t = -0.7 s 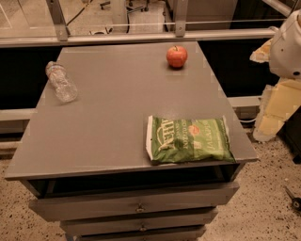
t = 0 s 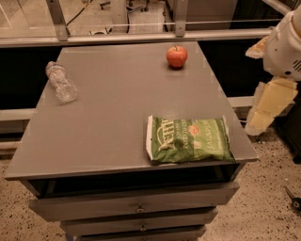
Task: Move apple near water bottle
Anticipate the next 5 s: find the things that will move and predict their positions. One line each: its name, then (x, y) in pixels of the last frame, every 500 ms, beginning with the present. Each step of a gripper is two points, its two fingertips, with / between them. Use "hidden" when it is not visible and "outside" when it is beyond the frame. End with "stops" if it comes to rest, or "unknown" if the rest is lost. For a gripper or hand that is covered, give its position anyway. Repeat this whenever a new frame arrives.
red apple: (177, 56) (177, 56) (177, 56) (177, 56) (177, 56) (177, 56) (174, 56) (168, 56) (158, 57) (143, 57) (123, 60)
robot gripper: (250, 132)/(247, 54) (218, 108)/(228, 45) (191, 86)/(212, 37) (177, 75)/(198, 37) (168, 70)/(188, 39) (165, 66)/(178, 44) (164, 63)/(170, 48) (159, 62)/(164, 49) (150, 64)/(155, 49) (134, 64)/(140, 49) (114, 67)/(120, 52)

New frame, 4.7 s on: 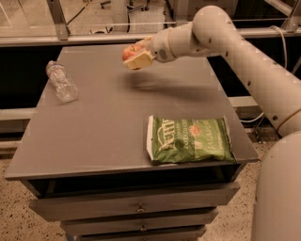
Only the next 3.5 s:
red apple: (134, 57) (117, 62) (101, 66) (89, 71) (86, 73) (86, 75) (85, 77) (85, 79)
robot gripper: (125, 64)/(131, 48) (109, 69)/(115, 53) (93, 73)/(98, 58) (81, 78)/(87, 62) (79, 81)/(84, 64) (80, 86)/(90, 61) (82, 90)/(97, 57) (83, 93)/(102, 55)

